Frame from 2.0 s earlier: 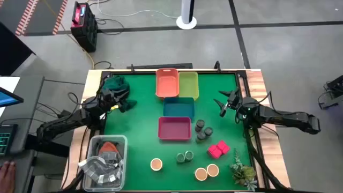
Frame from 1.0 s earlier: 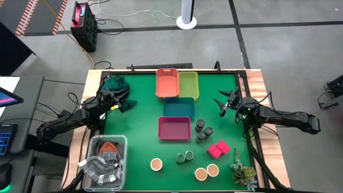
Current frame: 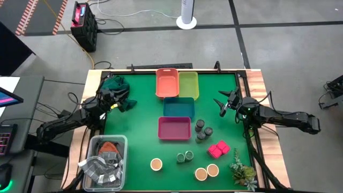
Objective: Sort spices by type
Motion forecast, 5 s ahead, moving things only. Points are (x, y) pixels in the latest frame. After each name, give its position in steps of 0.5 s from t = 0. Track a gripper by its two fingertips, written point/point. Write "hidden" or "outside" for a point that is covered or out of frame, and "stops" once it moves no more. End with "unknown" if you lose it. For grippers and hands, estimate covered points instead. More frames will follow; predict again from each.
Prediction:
black-capped spice jar: (199, 126) (199, 126) (199, 126) (199, 126) (199, 126) (199, 126) (199, 126) (199, 126) (199, 126) (200, 112) (199, 92)
robot's left gripper: (128, 90)/(130, 92) (129, 91)/(129, 91) (126, 86)/(125, 86) (132, 85)/(133, 86) (142, 86)/(145, 90) (140, 84)/(144, 88) (137, 86)/(140, 90) stops
robot's right gripper: (213, 99)/(218, 91) (213, 98)/(218, 91) (216, 91)/(216, 92) (214, 102)/(217, 97) (207, 117)/(210, 108) (199, 127)/(203, 114) (197, 128)/(202, 115) (198, 130)/(202, 118) (199, 127)/(202, 120) (200, 121)/(203, 113) (201, 96)/(205, 89)

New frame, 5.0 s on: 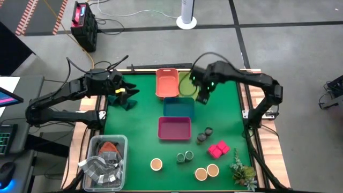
black-capped spice jar: (199, 92) (193, 82) (185, 80) (187, 83) stops
robot's right gripper: (201, 96)/(205, 89) (193, 82)/(198, 76) (186, 79)/(190, 73) (186, 83)/(190, 76) (187, 79)/(193, 70) (195, 100)/(203, 91) (208, 126)/(212, 114) (213, 136)/(212, 120) (211, 139)/(209, 124) (209, 140)/(207, 128) (210, 136)/(209, 128)

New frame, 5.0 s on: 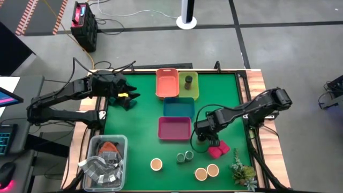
black-capped spice jar: hidden (207, 118) (200, 95) (191, 89) (188, 91) stops
robot's left gripper: (137, 89)/(140, 95) (138, 92)/(140, 97) (140, 93)/(142, 98) (143, 92)/(145, 97) (143, 92)/(145, 96) (143, 91)/(145, 96) (144, 89)/(147, 96) (149, 97)/(150, 105) (147, 94)/(150, 103) stops
robot's right gripper: (210, 136)/(209, 128) (211, 120)/(212, 112) (200, 90)/(204, 83) (191, 89)/(196, 83) (190, 91)/(195, 86) (190, 90)/(195, 84) (191, 91)/(198, 84) (194, 113)/(199, 102) (205, 142)/(205, 126) (203, 143)/(204, 128) (200, 145)/(202, 131)

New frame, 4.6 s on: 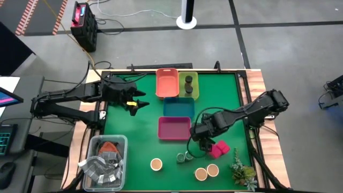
black-capped spice jar: hidden hidden (201, 139) (205, 121) (207, 97) (201, 79) (193, 76) stops
robot's left gripper: (146, 95)/(149, 103) (145, 96)/(148, 104) (145, 96)/(148, 104) (145, 97)/(147, 105) (144, 96)/(147, 103) (142, 90)/(147, 97) (142, 90)/(147, 95) stops
robot's right gripper: (201, 143)/(203, 128) (200, 146)/(202, 131) (199, 144)/(201, 133) (206, 128)/(208, 120) (209, 96)/(213, 89) (201, 77)/(205, 70) (193, 75)/(196, 68) (190, 77)/(192, 70) (191, 77)/(193, 71) (190, 80)/(194, 72) (192, 77)/(198, 68)

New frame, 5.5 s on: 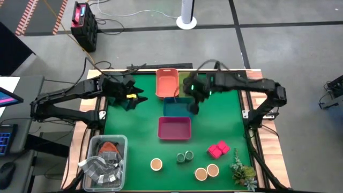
robot's left gripper: (144, 92)/(148, 99) (150, 112)/(151, 120) (160, 136)/(158, 146) (159, 157)/(157, 170) (158, 152)/(157, 169) (158, 159)/(156, 176) (159, 158)/(157, 174) (159, 161)/(158, 172) (162, 141)/(161, 153) (166, 93)/(168, 103) (164, 70)/(168, 77)
robot's right gripper: (185, 109)/(190, 97) (197, 134)/(203, 122) (204, 143)/(213, 132) (199, 139)/(209, 129) (197, 141)/(207, 130) (196, 140)/(207, 129) (197, 139)/(207, 129) (197, 139)/(207, 129) (197, 139)/(207, 129) (192, 136)/(203, 127) (184, 126)/(196, 120)

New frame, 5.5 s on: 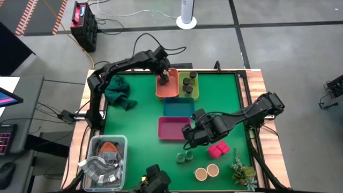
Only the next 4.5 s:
robot's left gripper: (164, 73)/(167, 80) (167, 68)/(171, 76) (172, 65)/(175, 75) (175, 83)/(177, 96) (167, 107)/(168, 122) (150, 111)/(153, 124) (146, 111)/(149, 124) stops
robot's right gripper: (186, 124)/(198, 118) (190, 127)/(202, 120) (199, 153)/(205, 139) (214, 178)/(216, 160) (215, 177)/(214, 160) (213, 181)/(212, 163) (210, 182)/(209, 164) (212, 181)/(211, 165) (209, 183)/(207, 166) (198, 185)/(196, 166)

